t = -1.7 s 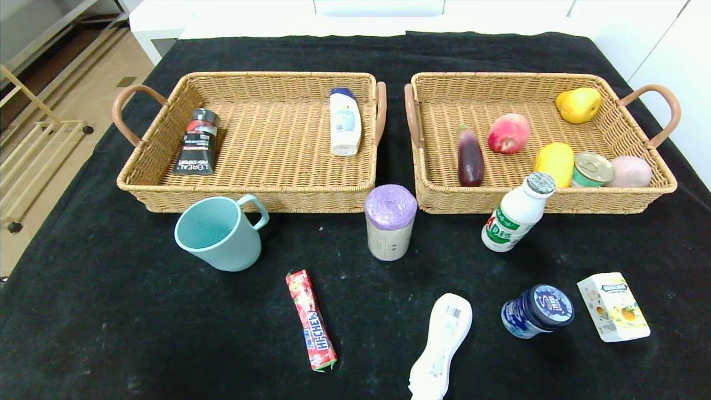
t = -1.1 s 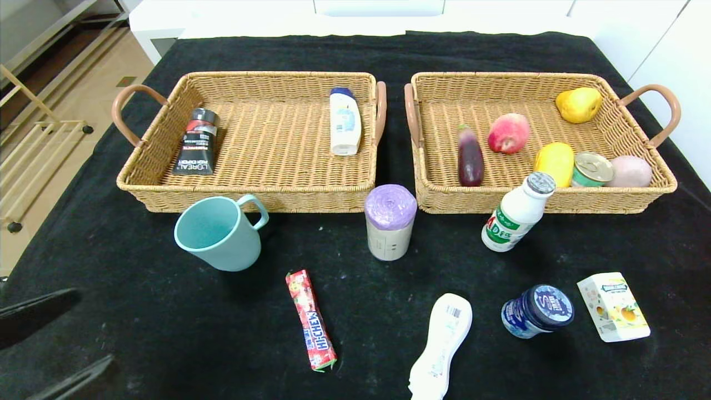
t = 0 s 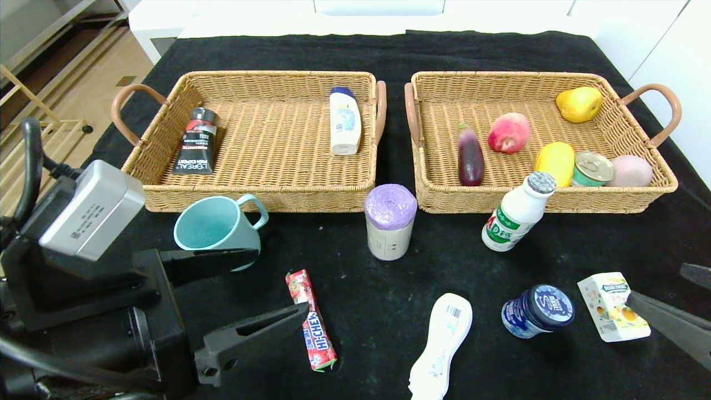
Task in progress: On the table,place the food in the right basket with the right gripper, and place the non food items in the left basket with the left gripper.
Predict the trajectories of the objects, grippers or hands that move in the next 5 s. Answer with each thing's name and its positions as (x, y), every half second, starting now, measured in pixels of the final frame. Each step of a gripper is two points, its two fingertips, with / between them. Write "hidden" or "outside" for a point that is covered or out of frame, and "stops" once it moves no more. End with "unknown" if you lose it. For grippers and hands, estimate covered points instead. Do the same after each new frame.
small juice carton: (613, 307) (613, 307) (613, 307) (613, 307) (613, 307) (613, 307) (613, 307) (613, 307) (613, 307) (615, 308) (619, 284)
left gripper: (259, 253)/(310, 306) (253, 247)/(305, 298) (248, 245)/(301, 295) (247, 245)/(299, 293) (246, 245)/(298, 292) (244, 244)/(297, 293) stops
right gripper: (627, 296)/(680, 268) (624, 275)/(690, 258) (622, 283)/(697, 275) (608, 290)/(670, 280) (591, 297)/(638, 283) (579, 298)/(620, 284) (570, 299)/(609, 286) (573, 303)/(609, 290) (579, 306)/(610, 294) (580, 307)/(605, 297) (584, 284)/(606, 276)

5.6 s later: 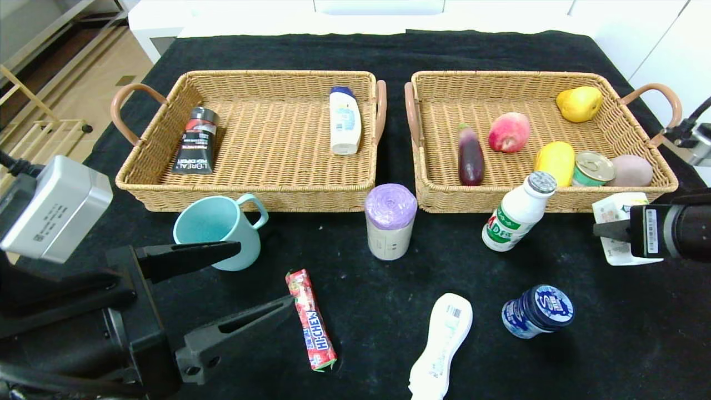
small juice carton: (628, 229) (625, 173) (616, 143) (605, 136) (595, 146) (592, 156) stops
right gripper: (592, 229)/(613, 223) (591, 174)/(611, 171) (585, 145)/(604, 143) (577, 137)/(595, 136) (570, 134)/(592, 137) (567, 132)/(597, 137) (565, 142)/(601, 145) (564, 179)/(601, 177) (567, 239)/(604, 226) (551, 264)/(615, 250) (513, 259)/(579, 243)

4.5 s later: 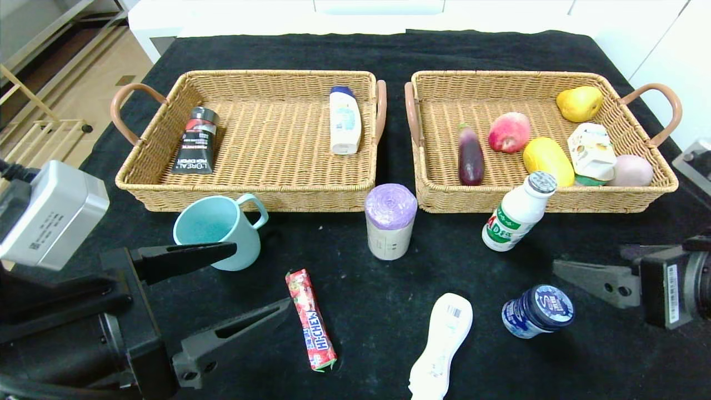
white milk bottle with green label: (517, 213) (517, 213) (517, 213) (517, 213) (517, 213) (516, 213) (515, 212) (516, 212) (535, 210) (561, 175) (545, 116)
right gripper: (553, 264)/(618, 250) (516, 259)/(581, 244) (503, 241)/(564, 227) (491, 222)/(549, 209) (480, 203)/(533, 191) (484, 203)/(526, 192) (487, 202)/(520, 192) (487, 203)/(521, 193) (502, 201)/(541, 191) (522, 166)/(566, 159) (507, 107)/(551, 103)

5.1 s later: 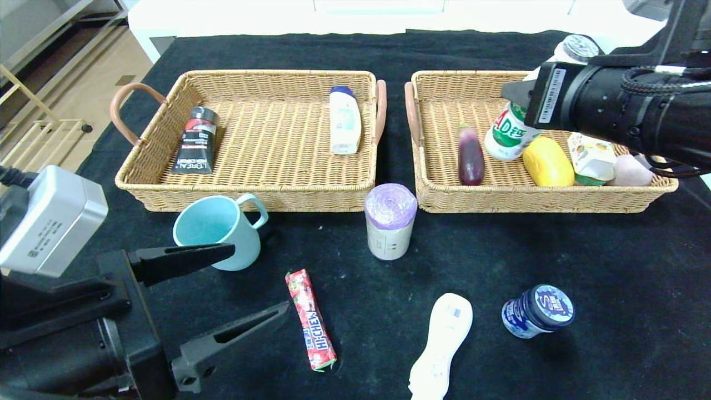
white milk bottle with green label: (538, 100) (494, 104) (469, 115) (455, 133) (452, 138) stops
right gripper: (501, 90)/(544, 88) (464, 95)/(500, 93) (444, 107)/(476, 104) (435, 113)/(478, 110) (432, 114)/(482, 111) (461, 140)/(508, 136) (523, 194)/(565, 186) (531, 253)/(577, 241) (511, 304)/(563, 276) (507, 314)/(554, 284) (506, 317)/(545, 288)

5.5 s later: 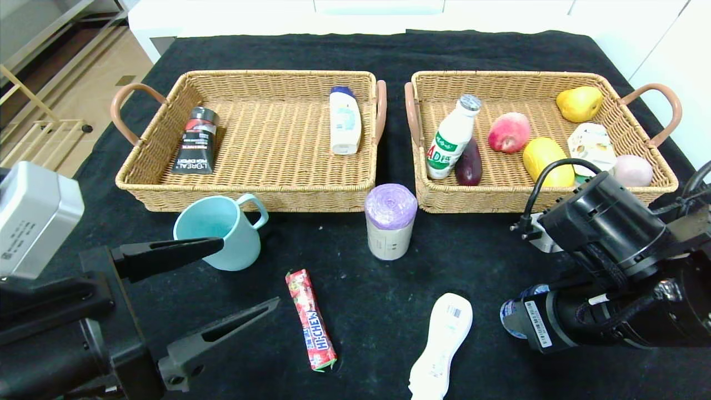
dark blue gum jar: (535, 311) (538, 308) (548, 285) (551, 213) (533, 149) (525, 132) (520, 131) (515, 130) (510, 130) (503, 163) (502, 166)
right gripper: (505, 320)/(537, 293) (507, 318)/(538, 292) (515, 294)/(547, 271) (517, 220)/(551, 202) (503, 152)/(534, 140) (497, 134)/(526, 123) (493, 134)/(522, 123) (489, 134)/(517, 124) (485, 134)/(513, 124) (477, 134)/(517, 124) (484, 160)/(526, 147)

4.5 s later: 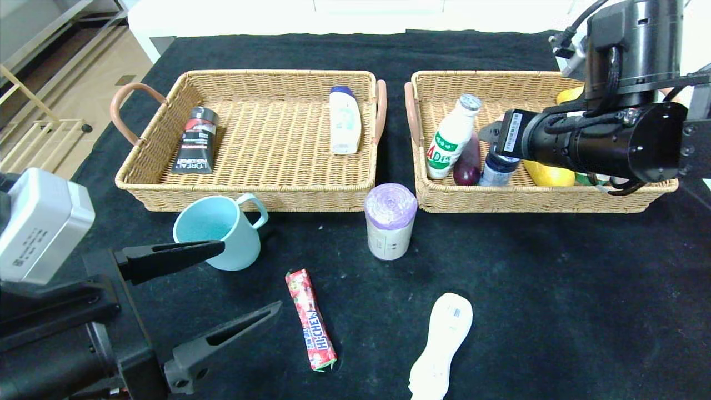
left gripper: (226, 244)/(282, 303) (224, 245)/(281, 304) (222, 246)/(280, 305) (220, 248)/(279, 306) (219, 246)/(279, 302) (204, 238)/(271, 285) (191, 219)/(262, 257) (200, 201)/(271, 232) (210, 206)/(278, 236) (218, 212)/(280, 244) (223, 222)/(272, 250)
right gripper: (477, 134)/(518, 124) (484, 164)/(527, 151) (489, 224)/(532, 198) (493, 262)/(530, 219) (495, 267)/(530, 223) (504, 274)/(535, 229) (507, 277)/(538, 231) (511, 275)/(542, 228) stops

